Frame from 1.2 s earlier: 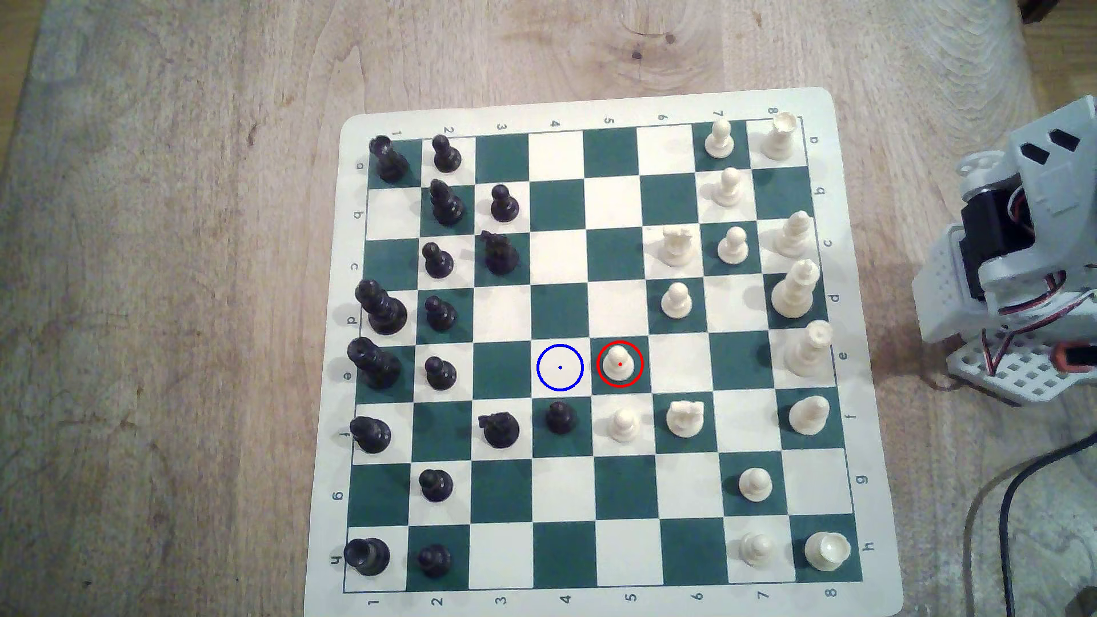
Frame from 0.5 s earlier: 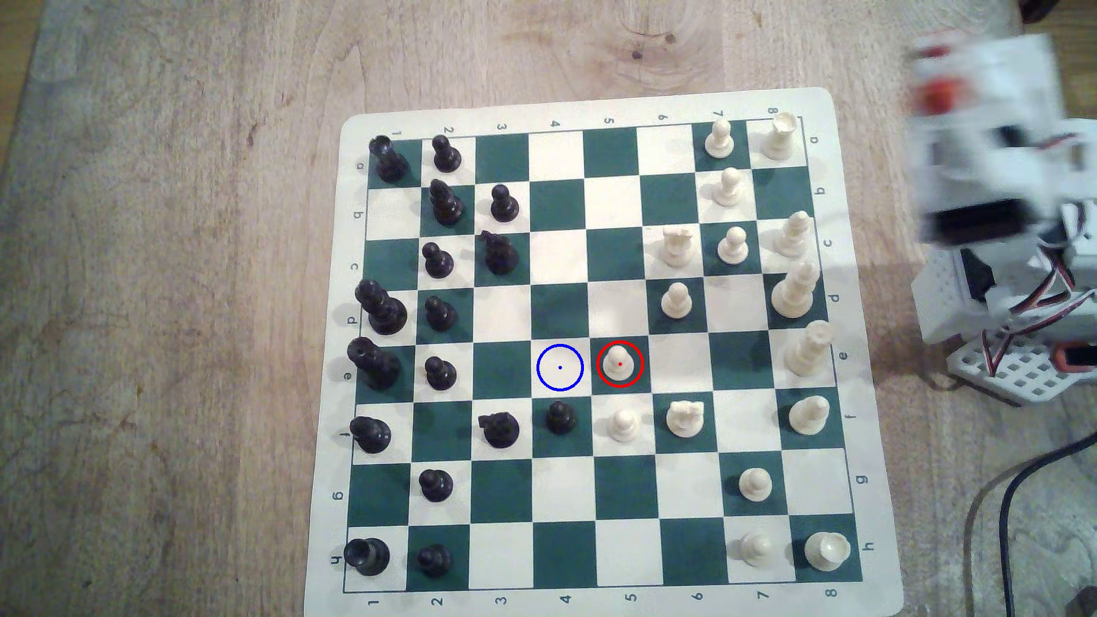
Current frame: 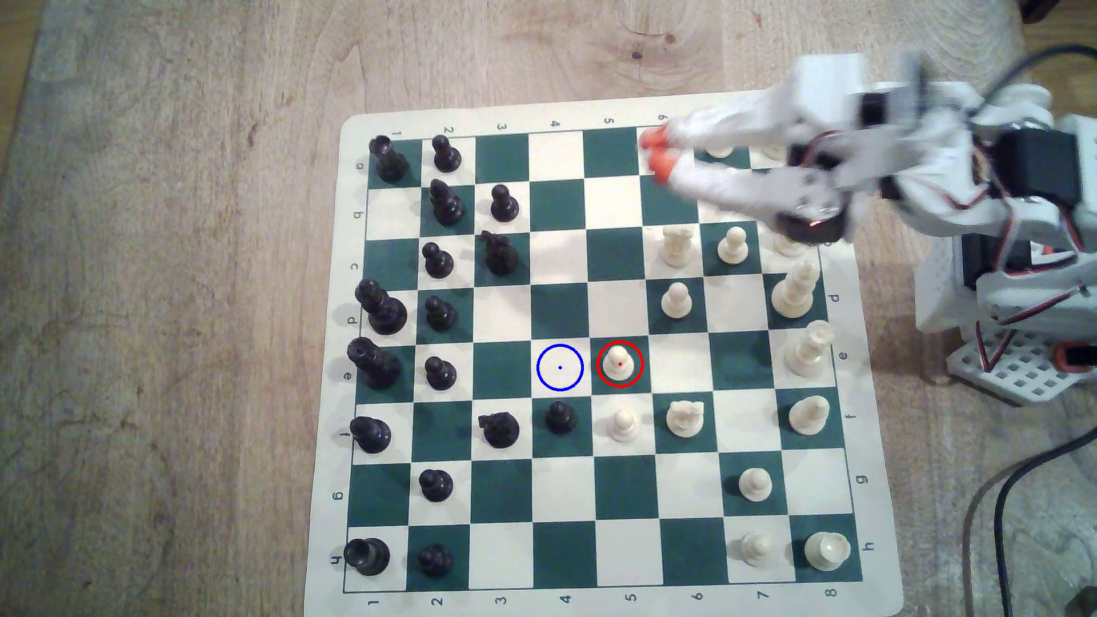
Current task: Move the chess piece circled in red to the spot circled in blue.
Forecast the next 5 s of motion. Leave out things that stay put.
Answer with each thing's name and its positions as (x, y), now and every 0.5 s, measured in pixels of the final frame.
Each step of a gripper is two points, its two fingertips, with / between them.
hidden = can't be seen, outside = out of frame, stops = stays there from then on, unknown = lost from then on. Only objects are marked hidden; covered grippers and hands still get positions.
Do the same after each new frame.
gripper: (639, 149)/(639, 150) (666, 235)/(667, 250) (664, 305)/(666, 341) (640, 329)/(641, 362) (620, 343)/(621, 375) (612, 349)/(612, 381) (608, 351)/(608, 377) (609, 355)/(609, 378) (613, 357)/(613, 370) (620, 358)/(621, 367) (584, 357)/(585, 367)

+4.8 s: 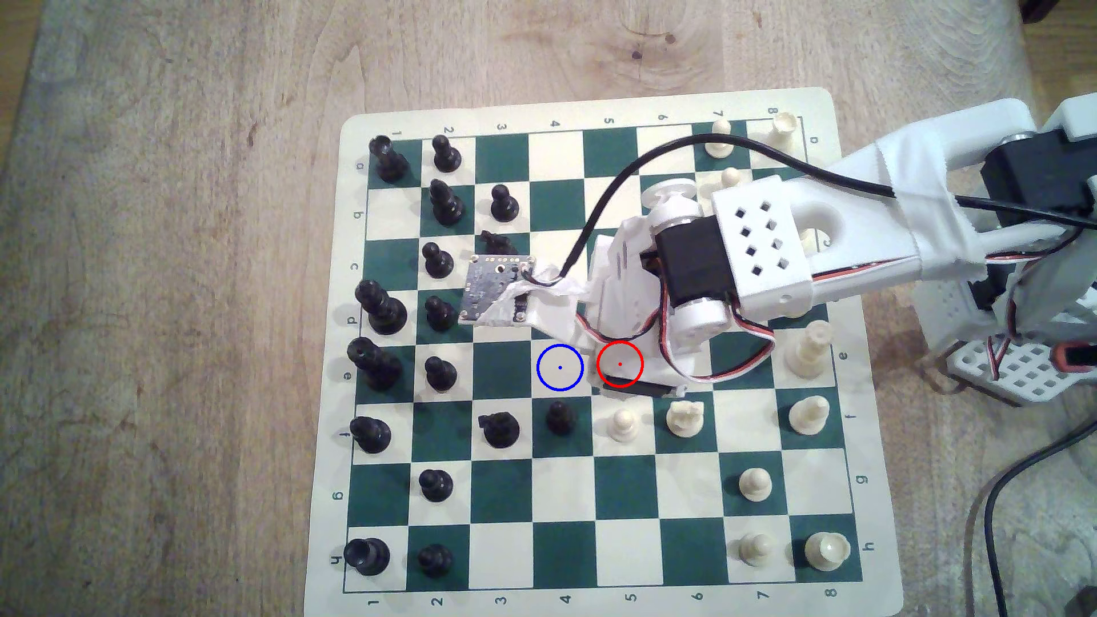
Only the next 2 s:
gripper: (610, 368)/(611, 378) (561, 358)/(561, 368) (556, 360)/(556, 369) (552, 361)/(552, 370) (561, 363)/(561, 380)

